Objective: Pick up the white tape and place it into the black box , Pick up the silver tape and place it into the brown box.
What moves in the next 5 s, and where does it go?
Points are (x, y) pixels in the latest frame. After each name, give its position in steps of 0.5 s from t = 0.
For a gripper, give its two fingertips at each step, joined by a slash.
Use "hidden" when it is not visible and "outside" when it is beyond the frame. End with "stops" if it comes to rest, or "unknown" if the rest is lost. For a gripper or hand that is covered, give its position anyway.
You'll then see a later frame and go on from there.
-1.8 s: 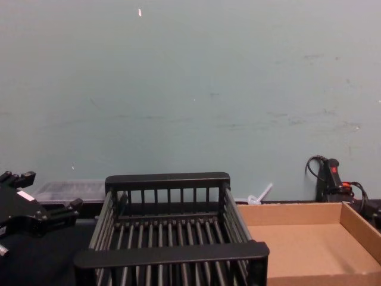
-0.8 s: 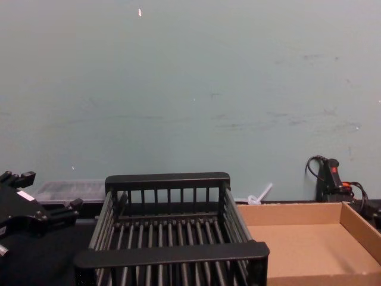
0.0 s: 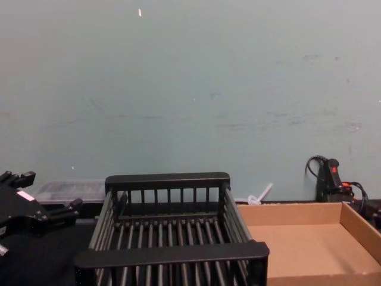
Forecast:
right gripper: outside (374, 219)/(380, 200) (363, 221)/(380, 202) (356, 259)/(380, 238) outside outside outside outside outside outside outside

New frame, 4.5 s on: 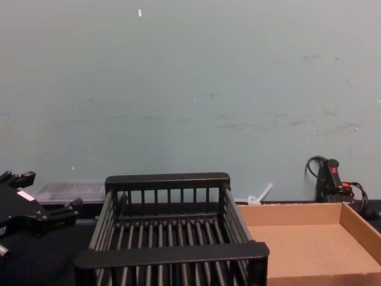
silver tape roll: hidden hidden hidden hidden (351, 266) (335, 227) (318, 210) (305, 220) (302, 226) (304, 239) (304, 242)
right gripper: outside outside outside outside (355, 251)/(365, 243) (339, 212)/(348, 206) (323, 197)/(331, 193) (310, 209)/(318, 205) (307, 215)/(316, 211) (299, 216)/(321, 208) (293, 218)/(328, 205)

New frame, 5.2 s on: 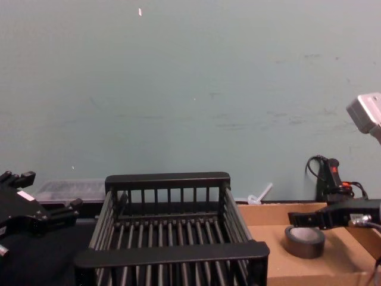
right gripper: (291, 219)/(331, 204) (293, 210)/(333, 195) (311, 204)/(349, 186) (338, 234)/(369, 209) (343, 268)/(376, 251) (318, 284)/(369, 280) outside outside outside outside outside

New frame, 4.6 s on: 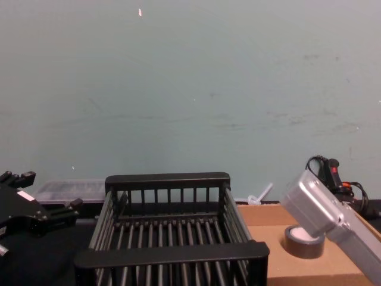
white tape roll: hidden hidden hidden hidden hidden hidden (224, 273) (219, 226) (206, 206) (192, 197) (193, 218)
right gripper: outside outside outside outside outside outside (231, 242)/(239, 235) (229, 203)/(236, 196) (219, 189)/(226, 183) (207, 183)/(214, 178) (198, 189)/(221, 179)

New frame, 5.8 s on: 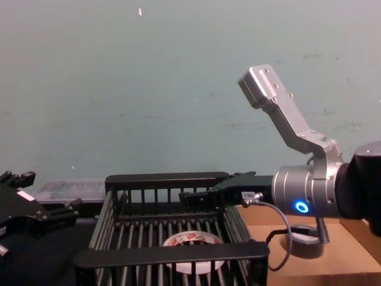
right gripper: (182, 199)/(231, 181) (199, 194)/(242, 176) (216, 188)/(252, 171) (272, 176)/(311, 163) (313, 190)/(355, 177) (320, 198)/(366, 181) (319, 200)/(364, 182) stops

